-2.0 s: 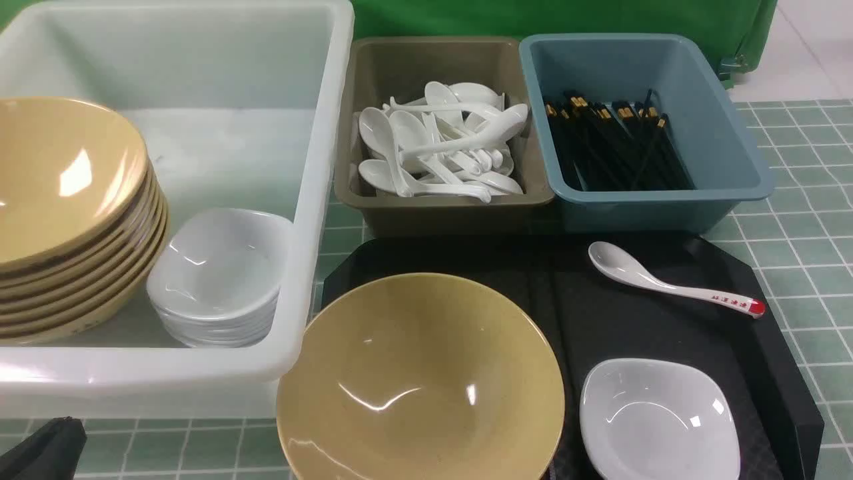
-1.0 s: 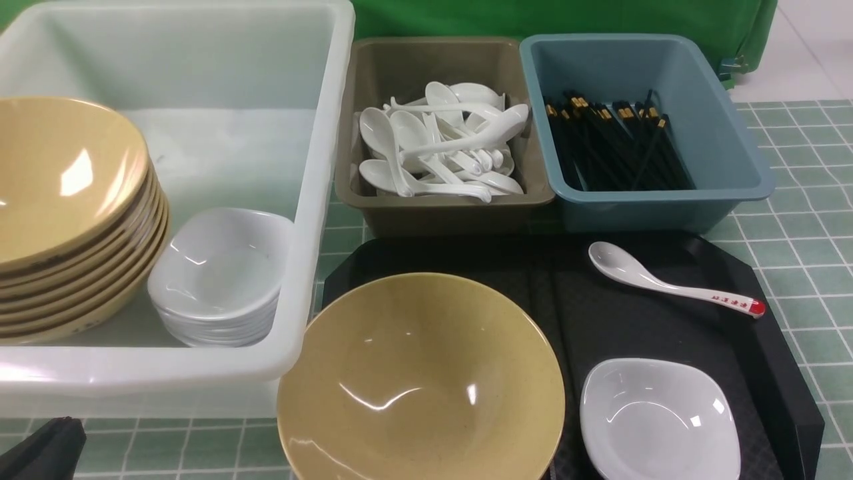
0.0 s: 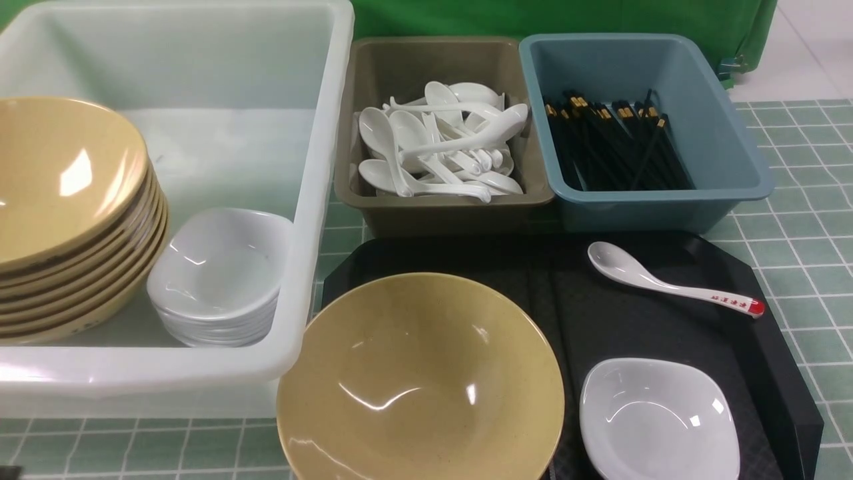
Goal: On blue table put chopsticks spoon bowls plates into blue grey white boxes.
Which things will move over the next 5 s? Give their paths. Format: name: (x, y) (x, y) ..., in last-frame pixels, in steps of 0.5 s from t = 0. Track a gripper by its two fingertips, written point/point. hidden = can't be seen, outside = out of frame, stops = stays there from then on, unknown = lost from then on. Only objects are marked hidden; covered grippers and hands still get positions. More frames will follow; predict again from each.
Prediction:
large yellow bowl: (421, 388) (421, 388) (421, 388) (421, 388) (441, 383) (490, 372) (498, 368) (360, 277) (188, 163) (46, 86) (21, 157)
small white square dish: (660, 425) (660, 425) (660, 425) (660, 425) (660, 426) (662, 427) (662, 427) (669, 427) (676, 428) stops
robot's left gripper: outside outside (189, 189)/(190, 189) (468, 327)/(469, 327) (509, 373)/(510, 373) (555, 294)/(563, 301) (419, 275)/(458, 309) (433, 295)/(449, 309) (361, 126)/(361, 126) outside outside
robot's right gripper: outside outside outside (747, 412)/(751, 408) (735, 403)/(739, 399) stops

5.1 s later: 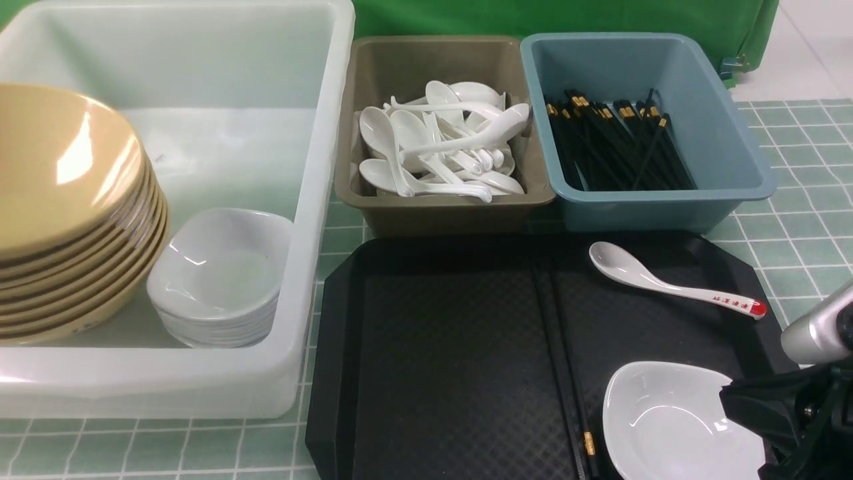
small white square dish: (682, 428) (682, 428) (670, 426) (598, 362) (396, 281) (201, 235) (209, 245) (219, 261) stops
white spoon with red tip: (672, 281) (672, 281) (672, 281) (672, 281) (672, 281) (672, 281) (672, 281) (672, 281) (678, 286) (698, 314) (699, 334)
robot's right gripper: (728, 403)/(738, 396) (740, 464)/(785, 437) (697, 465)/(749, 453) (685, 393)/(697, 391) (328, 169)/(335, 162) (223, 191)/(225, 183) (281, 168)/(301, 121) (657, 111)/(675, 95) (658, 287)/(683, 254) (664, 323)/(677, 305) (672, 295)/(674, 293)

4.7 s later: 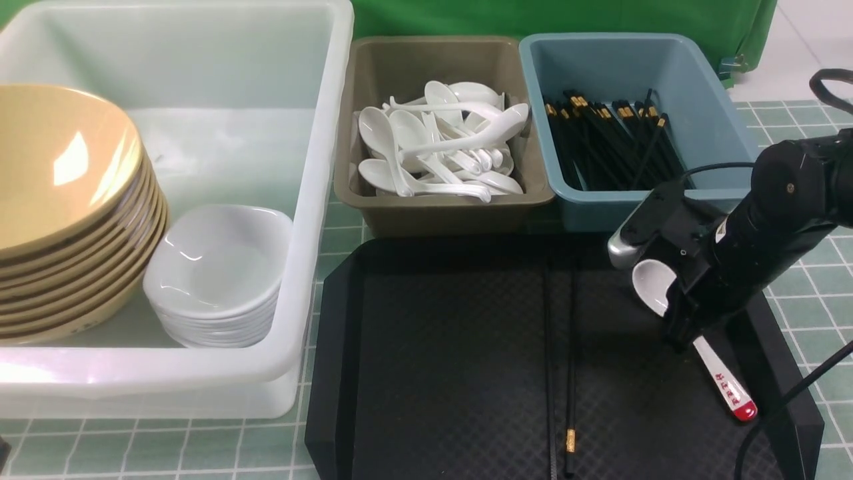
white spoon with red tip: (692, 336) (704, 333) (675, 330) (516, 116) (470, 100) (464, 128) stops
black chopstick with gold band: (572, 372) (572, 372) (572, 372) (572, 372) (572, 372) (572, 372) (577, 372) (601, 356) (613, 270) (624, 184) (631, 149)
robot's right gripper: (673, 326)/(676, 322) (691, 323)/(706, 315) (678, 359)/(688, 355) (486, 89)/(497, 83) (443, 146)/(475, 126) (580, 329)/(613, 313) (559, 358)/(591, 347) (602, 378)/(607, 374) (610, 135)/(616, 132) (595, 132)/(616, 123) (541, 385)/(566, 364)

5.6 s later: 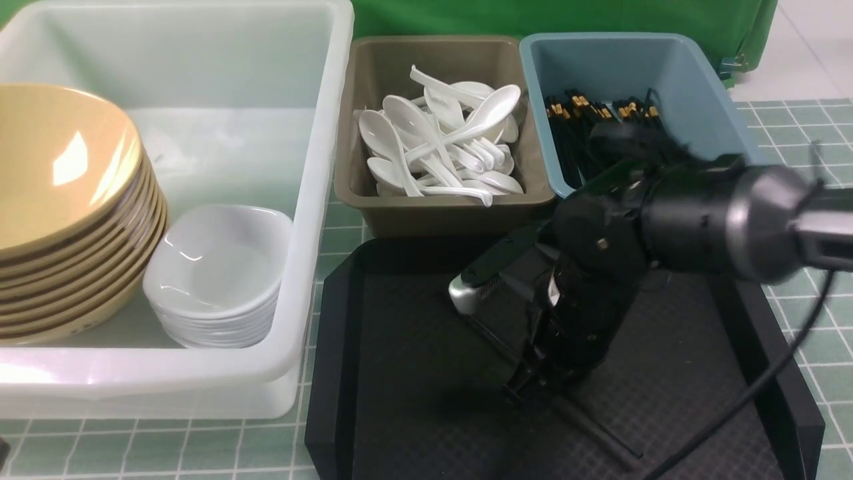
black chopstick: (553, 387) (621, 149) (598, 109) (614, 141) stops
robot's left gripper: outside outside outside outside outside outside outside outside outside (46, 418)/(47, 418) (60, 433)/(61, 433)
robot's right gripper: (547, 386)/(552, 381) outside (641, 84)/(671, 75) (734, 176)/(739, 173) (760, 408)/(764, 406) outside outside outside stops

